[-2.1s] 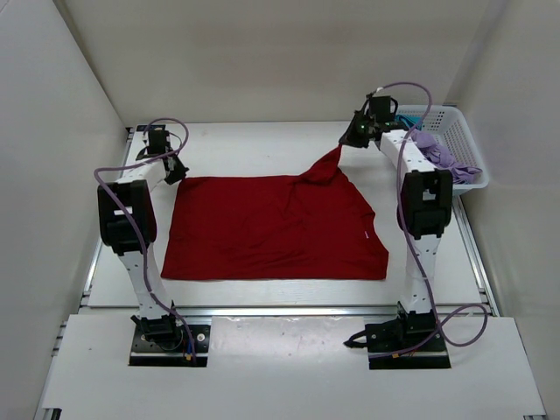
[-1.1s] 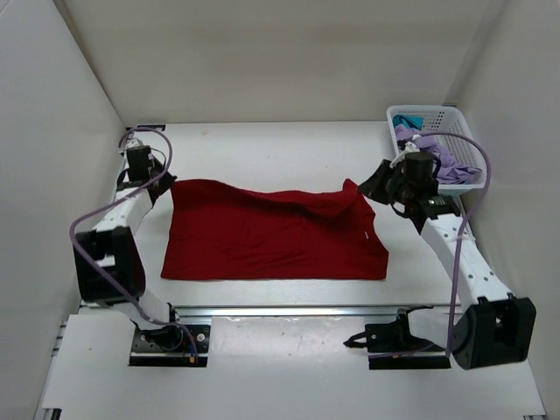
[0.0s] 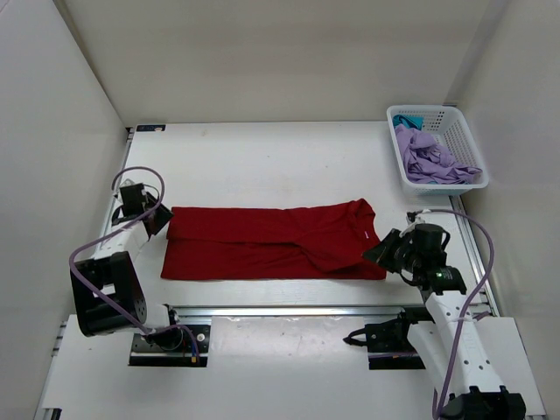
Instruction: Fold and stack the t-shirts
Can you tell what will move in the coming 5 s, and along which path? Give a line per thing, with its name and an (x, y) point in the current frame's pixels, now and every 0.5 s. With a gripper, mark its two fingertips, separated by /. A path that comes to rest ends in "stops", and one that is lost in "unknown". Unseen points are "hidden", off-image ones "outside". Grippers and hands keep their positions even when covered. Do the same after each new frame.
robot's left gripper: (163, 224)/(171, 215) (189, 208)/(199, 201) (223, 217)/(232, 213) (228, 223)/(236, 220) (228, 222)/(236, 220) (228, 219)/(236, 215) (232, 220)/(240, 217) (232, 222)/(240, 219) (226, 219)/(235, 216) (230, 213)/(237, 209) (215, 212)/(220, 206)
robot's right gripper: (363, 254)/(363, 254) (369, 257)/(372, 259) (322, 278)/(322, 278) (309, 266)/(316, 264) (317, 255)/(317, 255) (311, 271)/(316, 269) (303, 263)/(308, 261) (307, 262)/(307, 262) (301, 267)/(307, 265) (360, 199)/(366, 201) (360, 200)/(364, 201)

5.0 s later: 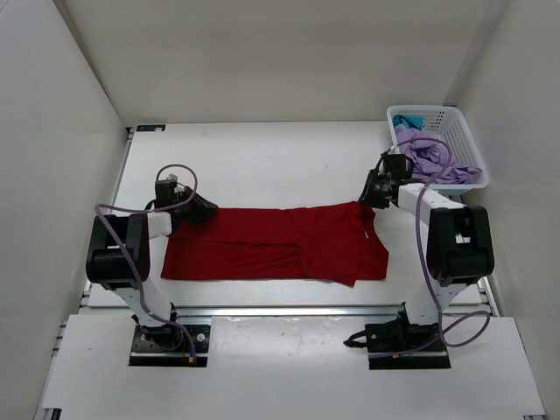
red t-shirt: (277, 242) (277, 242) (277, 242) (269, 228) (257, 206) (250, 197) (250, 197) (262, 201) (282, 209) (291, 213) (291, 218)
robot's left gripper: (212, 212)/(217, 206) (203, 213)/(206, 206) (204, 211)/(207, 204) (241, 206)/(248, 202) (233, 228)/(241, 225) (228, 235)/(239, 231) (218, 235)/(227, 233) (220, 239)/(229, 237) (232, 266)/(243, 266) (241, 282)/(254, 284) (254, 294)/(254, 294)
robot's right gripper: (360, 201)/(364, 202) (368, 205)/(368, 205) (365, 201)/(371, 204) (336, 244)/(336, 244) (308, 184)/(308, 184) (303, 152)/(308, 152) (252, 245)/(260, 244) (253, 237)/(253, 237) (326, 250)/(333, 252) (328, 289)/(335, 290) (329, 295)/(329, 295)

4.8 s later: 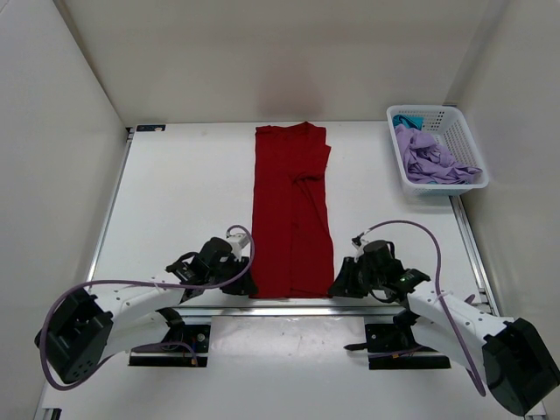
red t-shirt: (291, 213) (291, 225) (292, 208) (293, 195) (293, 192) (293, 191) (293, 192) (292, 193) (292, 193) (292, 193) (293, 199)
robot's left gripper: (249, 289)/(257, 290) (251, 306)/(251, 306) (253, 258)/(253, 258) (257, 198)/(257, 198) (250, 196)/(257, 194) (261, 209)/(268, 207) (259, 238)/(266, 236) (247, 235)/(256, 233) (241, 250)/(251, 247) (248, 248)/(255, 246) (253, 247)/(254, 247)
robot's right gripper: (328, 292)/(330, 293) (326, 311)/(326, 311) (335, 257)/(335, 257) (329, 198)/(329, 198) (330, 199)/(332, 200) (309, 195)/(309, 195) (292, 200)/(292, 200) (301, 201)/(301, 201) (327, 246)/(327, 246) (331, 239)/(338, 241) (327, 245)/(327, 245)

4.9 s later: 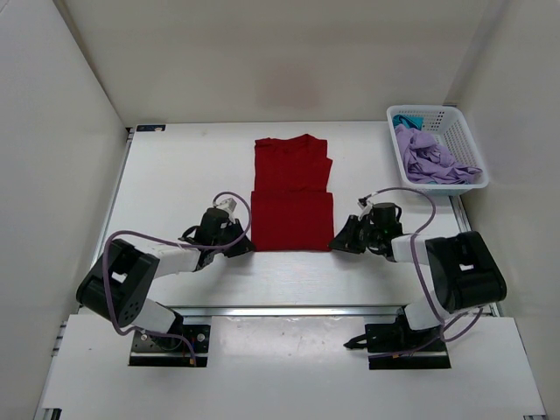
red t-shirt: (292, 193) (294, 222) (298, 215) (300, 205) (303, 196) (304, 195) (304, 195) (311, 190) (189, 155) (152, 162) (160, 150)
robot's left gripper: (253, 247)/(254, 247) (248, 266)/(248, 266) (250, 237)/(250, 236) (264, 174)/(264, 174) (255, 167)/(260, 164) (265, 199)/(275, 195) (259, 204)/(272, 197) (280, 184)/(281, 184) (173, 154)/(174, 153) (161, 167)/(161, 166) (178, 155)/(178, 154)
robot's right gripper: (329, 245)/(329, 245) (324, 276)/(324, 276) (334, 246)/(334, 246) (341, 185)/(341, 185) (338, 164)/(342, 167) (325, 194)/(325, 194) (325, 205)/(329, 206) (318, 210)/(323, 211) (320, 236)/(325, 236) (319, 236)/(324, 236) (318, 242)/(323, 241)

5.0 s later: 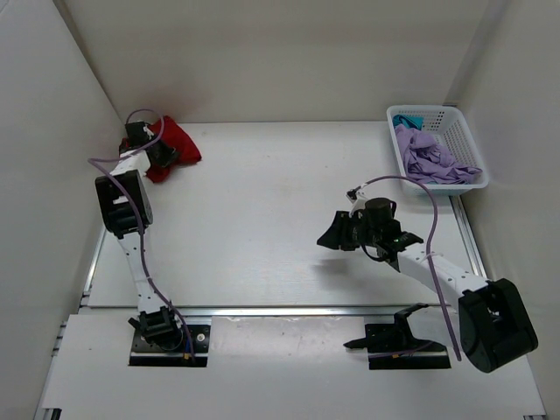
red t-shirt: (161, 150) (149, 148) stops
purple t-shirt: (431, 160) (431, 160) (431, 160) (431, 160) (431, 160) (431, 160) (430, 159) (418, 137) (370, 173) (317, 219) (297, 236)
robot's left gripper: (178, 155)/(178, 155) (152, 163)/(157, 154) (158, 193)/(171, 171) (221, 194)/(231, 187) (255, 254)/(268, 254) (250, 251)/(262, 252) (248, 250)/(260, 250) (246, 237)/(257, 236) (225, 216)/(236, 212) (202, 220)/(215, 215) (226, 249)/(239, 245)
robot's right gripper: (318, 242)/(323, 242) (313, 238)/(320, 238) (317, 224)/(317, 224) (382, 154)/(382, 155) (395, 143)/(407, 150) (398, 142)/(406, 147) (405, 137)/(405, 137) (443, 46)/(443, 46) (361, 38)/(361, 38) (225, 166)/(227, 166) (282, 150)/(282, 149)

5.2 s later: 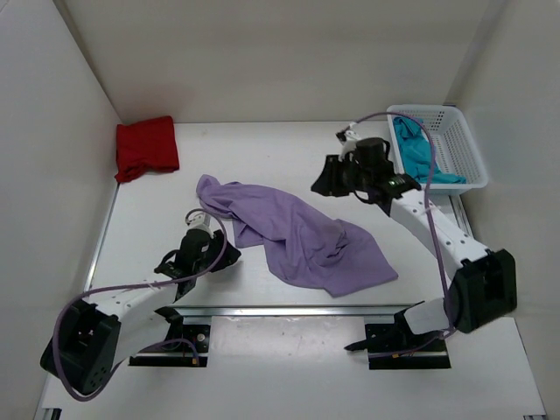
purple t-shirt: (297, 236) (297, 236) (296, 236) (289, 235) (282, 233) (283, 231) (279, 219) (275, 208) stops
robot's left gripper: (227, 256)/(239, 252) (232, 248)/(240, 240) (237, 241)/(238, 240) (200, 228)/(200, 228) (195, 210)/(195, 210) (209, 208)/(209, 208) (197, 185)/(197, 185) (194, 179)/(194, 179) (203, 190)/(203, 190) (209, 195)/(209, 195) (210, 198)/(210, 198)
robot's right gripper: (311, 188)/(316, 187) (322, 228)/(327, 228) (327, 234)/(331, 234) (348, 239)/(358, 241) (357, 250)/(371, 255) (355, 254)/(355, 254) (333, 216)/(333, 216) (346, 186)/(347, 186) (358, 206)/(364, 210) (364, 218)/(370, 222) (360, 216)/(363, 219)

